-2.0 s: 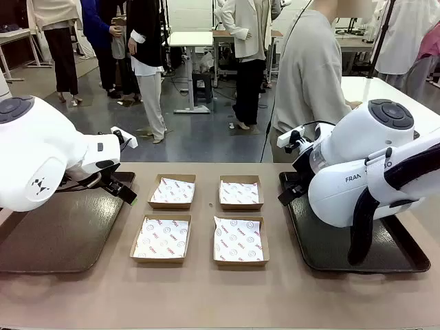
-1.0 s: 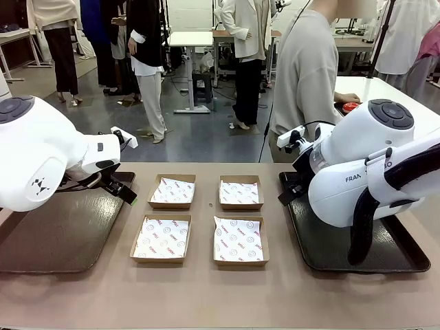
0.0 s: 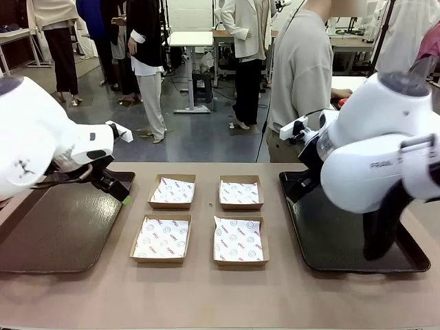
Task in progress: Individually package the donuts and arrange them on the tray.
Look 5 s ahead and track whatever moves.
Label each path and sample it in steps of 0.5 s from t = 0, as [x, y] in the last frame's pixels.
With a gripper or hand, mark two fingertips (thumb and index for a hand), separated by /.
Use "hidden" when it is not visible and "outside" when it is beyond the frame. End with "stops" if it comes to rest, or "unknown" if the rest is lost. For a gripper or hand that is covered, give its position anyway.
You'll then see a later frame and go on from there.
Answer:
chocolate donut with colorful sprinkles: hidden [347, 113] [334, 113] [305, 115] [250, 114] [212, 114] [194, 119] [188, 130] [184, 134] [178, 138] [178, 136]
yellow frosted donut: hidden hidden [354, 107] [329, 113] [278, 116] [241, 117] [223, 123] [221, 133] [220, 136] [215, 137] [214, 136]
red frosted donut: [347, 104] [341, 100] [332, 100] [314, 104] [273, 105] [244, 107] [230, 111] [227, 120] [222, 121] [215, 122] [215, 121]
dark donut with pink and white sprinkles: hidden [338, 107] [317, 105] [291, 106] [247, 104] [216, 104] [201, 108] [195, 117] [188, 119] [181, 121] [181, 121]
small black serving tray: [355, 113] [347, 109] [336, 110] [312, 114] [263, 115] [228, 116] [212, 121] [207, 131] [204, 133] [198, 135] [198, 134]
hand on the left: outside outside [322, 115]/[317, 124] [283, 112]/[278, 120] [228, 110]/[222, 115] [192, 109]/[184, 113] [174, 115]/[167, 117] [165, 125]/[159, 127] [157, 129]/[150, 132] [150, 133]/[143, 136] [150, 132]/[143, 135]
hand on the right: [346, 97]/[353, 96] [348, 94]/[355, 95] [354, 98]/[360, 99] [343, 107]/[349, 109] [302, 114]/[309, 118] [270, 118]/[277, 123] [256, 123]/[262, 128] [255, 131]/[262, 137] [254, 131]/[261, 136] [247, 131]/[255, 135] [247, 130]/[254, 134]
robot's left gripper: [125, 201]/[102, 186] [89, 200]/[67, 182] [84, 199]/[62, 181] [83, 163]/[71, 173] [40, 139]/[47, 176] [3, 153]/[8, 191] outside stops
robot's right gripper: [316, 182]/[293, 200] [365, 192]/[339, 214] [366, 192]/[340, 213] [369, 187]/[353, 181] [394, 187]/[400, 152] [417, 209]/[420, 176] [432, 214]/[433, 180] [436, 216]/[436, 183] stops

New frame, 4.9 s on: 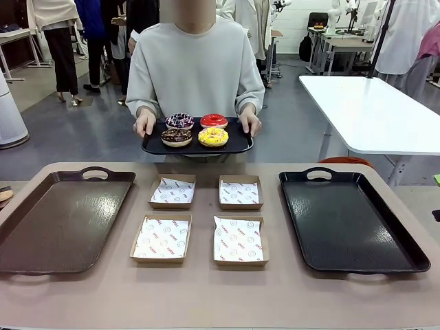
chocolate donut with colorful sprinkles: [177, 138] [182, 131] [190, 127] stops
yellow frosted donut: [213, 137] [217, 131] [224, 128] stops
red frosted donut: [214, 122] [219, 117] [225, 114] stops
dark donut with pink and white sprinkles: [179, 122] [185, 116] [192, 113] stops
small black serving tray: [197, 135] [202, 130] [209, 126] stops
hand on the left: [149, 133]/[142, 136] [156, 127]/[149, 130] [164, 123]/[157, 126] [167, 122]/[160, 125] stops
hand on the right: [246, 131]/[253, 135] [250, 126]/[257, 131] [256, 123]/[263, 128] stops
robot's left gripper: outside outside [30, 149]/[19, 181] [99, 174]/[67, 187] [134, 209]/[98, 212] [146, 235]/[111, 235] [155, 234]/[121, 235] [154, 236]/[119, 237] [155, 237]/[121, 236] [144, 239]/[140, 239] [143, 239]/[139, 239]

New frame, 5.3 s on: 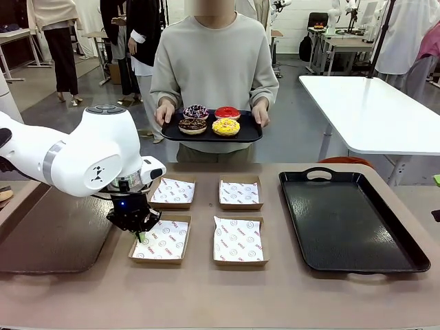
paper-lined cardboard box: [160, 239] [164, 235] [171, 187] [171, 168] [171, 157] [172, 158] [172, 158] [172, 158] [172, 159] [172, 159] [164, 162]
chocolate donut with colorful sprinkles: [192, 126] [192, 125] [192, 125] [195, 126] [196, 128] [196, 132] [196, 126] [188, 133] [178, 151] [177, 159] [170, 162]
yellow frosted donut: [225, 126] [225, 126] [225, 126] [228, 127] [229, 128] stops
hand on the left: [167, 122]/[161, 125] [167, 121]/[161, 124] [167, 120]/[161, 124] [170, 120]/[163, 123] [174, 123]/[172, 125] [180, 130]/[191, 133] [182, 126]/[200, 127] [175, 132]/[194, 133] [166, 146]/[187, 148] [166, 141]/[176, 144] [168, 125]/[161, 127]
robot's left gripper: [143, 240]/[140, 240] [142, 233]/[142, 233] [147, 185]/[147, 185] [147, 154]/[146, 154] stops

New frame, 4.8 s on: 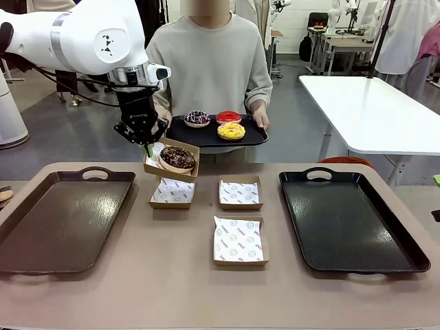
paper-lined cardboard box: [172, 159] [153, 166] [134, 173] [105, 188] [80, 201] [65, 206] [65, 206] [65, 206] [58, 217] [63, 228] [67, 228]
chocolate donut with colorful sprinkles: [177, 159] [160, 167] [143, 174] [116, 190] [89, 202] [76, 208] [76, 208] [76, 208] [69, 217] [72, 228] [76, 229]
robot's left gripper: [150, 155]/[149, 155] [150, 155]/[149, 155] [133, 152]/[132, 152] [85, 183]/[84, 183] [53, 199]/[53, 199] [42, 204]/[41, 204] [42, 204]/[42, 204] [42, 204]/[41, 204] [37, 212]/[36, 212] [42, 224]/[42, 224] [48, 224]/[47, 224]
robot's right gripper: [435, 217]/[435, 183] [435, 217]/[435, 183] [419, 201]/[409, 172] [361, 180]/[335, 158] [317, 187]/[284, 176] [307, 204]/[273, 196] [307, 205]/[273, 197] [307, 208]/[271, 203] [287, 223]/[251, 224] [277, 228]/[243, 227] [276, 235]/[242, 234]

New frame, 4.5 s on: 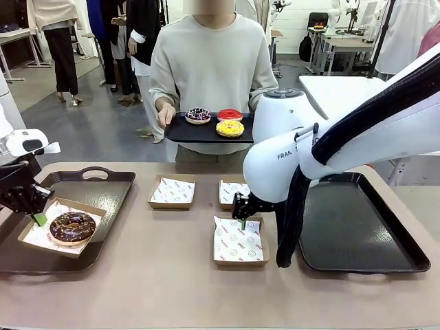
paper-lined cardboard box: [63, 228] [67, 228] [71, 229] [72, 233] [72, 236] [71, 238] stops
paper-lined cardboard box: [240, 241] [240, 241] [240, 241] [240, 241] [240, 241] [240, 241] [240, 241] [241, 242] [242, 223] [258, 171] [245, 144]
chocolate donut with colorful sprinkles: [72, 228] [76, 229] [80, 229] [81, 233] [80, 235] [79, 237] stops
hand on the left: [168, 123]/[163, 128] [168, 123]/[163, 128] [169, 124]/[164, 128] [169, 124]/[164, 128] [169, 124]/[164, 128] [169, 124]/[164, 128] [169, 123]/[164, 128] [168, 123]/[163, 128] [168, 122]/[162, 127] [167, 124]/[162, 130] [181, 110]/[173, 122]
robot's left gripper: [42, 224]/[42, 224] [48, 224]/[47, 224] [49, 225]/[49, 225] [50, 230]/[49, 230] [48, 229]/[47, 229] [56, 231]/[40, 231] [59, 233]/[38, 232] [64, 229]/[29, 229] [69, 213]/[38, 219] [16, 168]/[2, 193] outside
robot's right gripper: [277, 228]/[243, 227] [276, 235]/[242, 234] [276, 237]/[243, 236] [279, 239]/[246, 237] [280, 238]/[246, 237] [266, 242]/[259, 242] [263, 244]/[262, 244] [264, 244]/[264, 244] [269, 221]/[268, 221] [286, 170]/[286, 170] [270, 142]/[270, 142]

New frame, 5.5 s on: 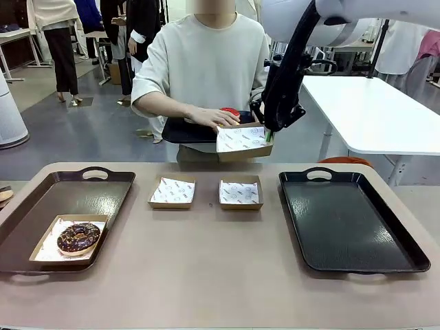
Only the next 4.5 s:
paper-lined cardboard box: [245, 142] [246, 144] [245, 143] [245, 143] [245, 144] [245, 144] [245, 144] [248, 146] [273, 156] [322, 177]
yellow frosted donut: [228, 128] [226, 119] [226, 105] [239, 129] [243, 142] [243, 143] [243, 143] [246, 144] [269, 155] [314, 177]
red frosted donut: [228, 114] [226, 114] [226, 115] hidden [233, 116] [229, 118] [225, 120] stops
dark donut with pink and white sprinkles: [196, 115] [195, 114] [195, 114] [196, 115] [200, 117] [197, 119] [193, 120] stops
small black serving tray: [213, 126] [212, 126] [213, 126] [215, 126] [218, 128] [215, 130] [210, 132] [205, 133] [206, 132] [209, 131]
hand on the left: [217, 129]/[239, 120] [217, 126]/[239, 119] [214, 111]/[238, 105] [224, 138]/[247, 136] [217, 134]/[238, 128] [198, 130]/[211, 126] [178, 129]/[179, 129] [161, 128]/[154, 131] [160, 127]/[154, 130] [164, 126]/[157, 129]
robot's left gripper: outside outside outside outside outside outside outside outside outside [63, 129]/[44, 150]
robot's right gripper: [269, 141]/[268, 140] [270, 142]/[269, 142] [269, 142]/[269, 142] [269, 142]/[269, 142] [269, 142]/[269, 142] [269, 142]/[269, 142] [269, 142]/[269, 142] [269, 142]/[269, 142] [301, 151]/[301, 151] [354, 184]/[353, 184]

